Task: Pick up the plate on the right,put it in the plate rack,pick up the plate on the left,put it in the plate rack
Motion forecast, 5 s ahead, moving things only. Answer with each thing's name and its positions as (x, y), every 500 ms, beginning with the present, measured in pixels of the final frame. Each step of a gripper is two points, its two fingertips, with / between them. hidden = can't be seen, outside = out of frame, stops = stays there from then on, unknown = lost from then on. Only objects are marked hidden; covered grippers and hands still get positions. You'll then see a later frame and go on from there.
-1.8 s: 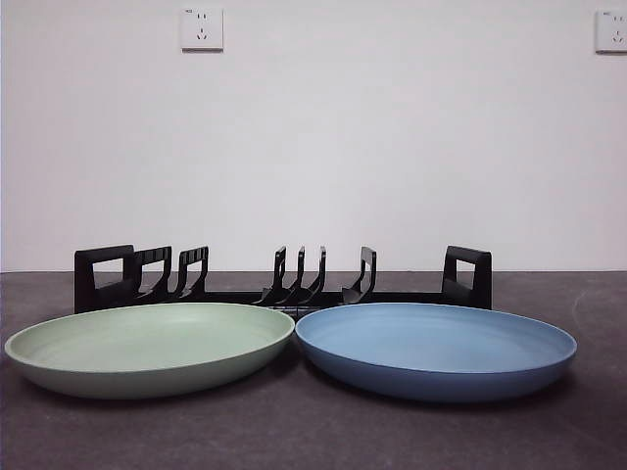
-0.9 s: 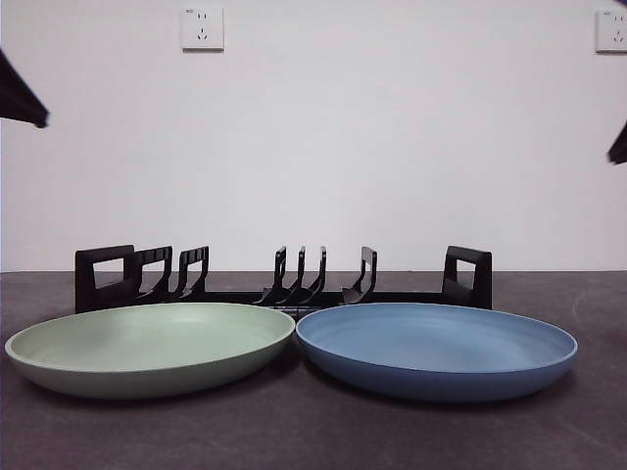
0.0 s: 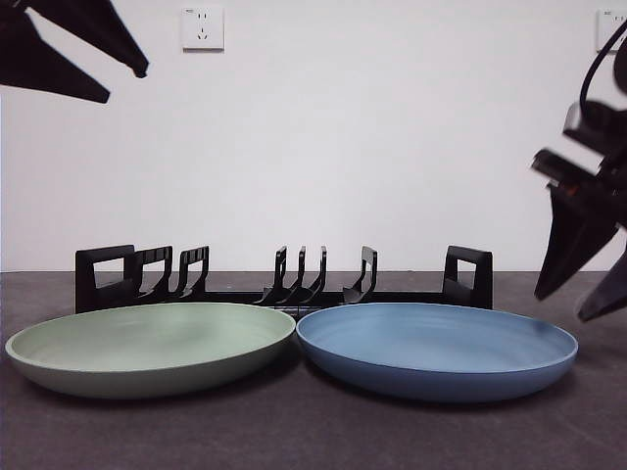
blue plate: (436, 351) (438, 348) (423, 220) (395, 158) (356, 143) (285, 89) (218, 75) (188, 137) (175, 197) (177, 218) (177, 219)
left gripper: (144, 71)/(107, 98) (169, 88)/(134, 108) (226, 98)/(209, 101) (258, 178)/(258, 138) (277, 185)/(272, 152) (271, 93)/(259, 80) (227, 42)/(213, 36) (195, 94)/(181, 91) (186, 153)/(173, 149) (183, 170)/(164, 178) (190, 95)/(159, 121)
right gripper: (539, 297)/(582, 317) (537, 332)/(560, 336) (527, 206)/(541, 214) (504, 147)/(517, 159) (476, 93)/(495, 139) (486, 27)/(513, 61) (500, 0)/(529, 14) (500, 0)/(530, 14) (500, 0)/(530, 14) (500, 0)/(531, 20) (414, 21)/(458, 69)

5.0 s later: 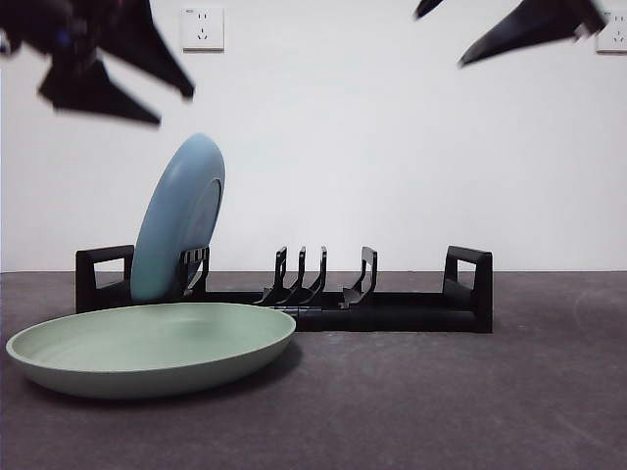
green plate: (151, 349) (151, 349) (151, 349) (176, 315) (289, 190) (309, 166) (333, 161) (366, 130) (376, 87) (350, 108) (348, 175)
left gripper: (190, 95)/(159, 121) outside outside outside outside (279, 200)/(291, 152) (300, 186)/(304, 154) (351, 131)/(344, 114) (388, 52)/(375, 47) (361, 62)/(350, 61) (360, 129)/(349, 127)
right gripper: (417, 15)/(461, 63) (335, 185)/(380, 220) (275, 327)/(312, 347) (309, 313)/(320, 316) (406, 190)/(416, 192) (434, 173)/(445, 180) (440, 100)/(466, 119) (443, 56)/(478, 81) outside outside outside

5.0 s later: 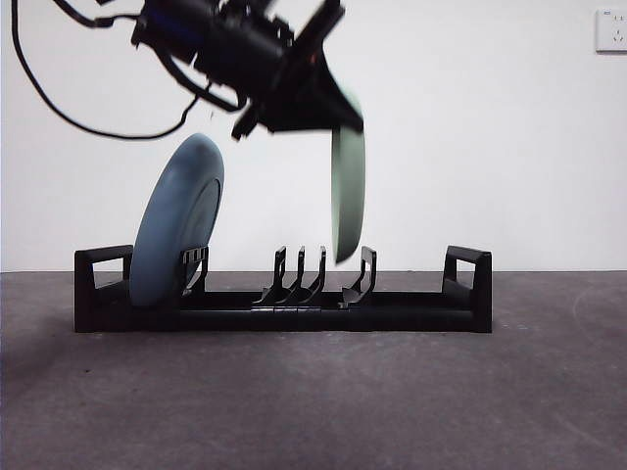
green plate: (348, 174) (345, 192) (343, 210) (357, 224) (363, 225) stops
left gripper: (361, 128)/(349, 126) (359, 149)/(347, 146) (358, 169)/(345, 166) (357, 165)/(328, 177) (350, 126)/(308, 150) outside outside outside outside outside outside

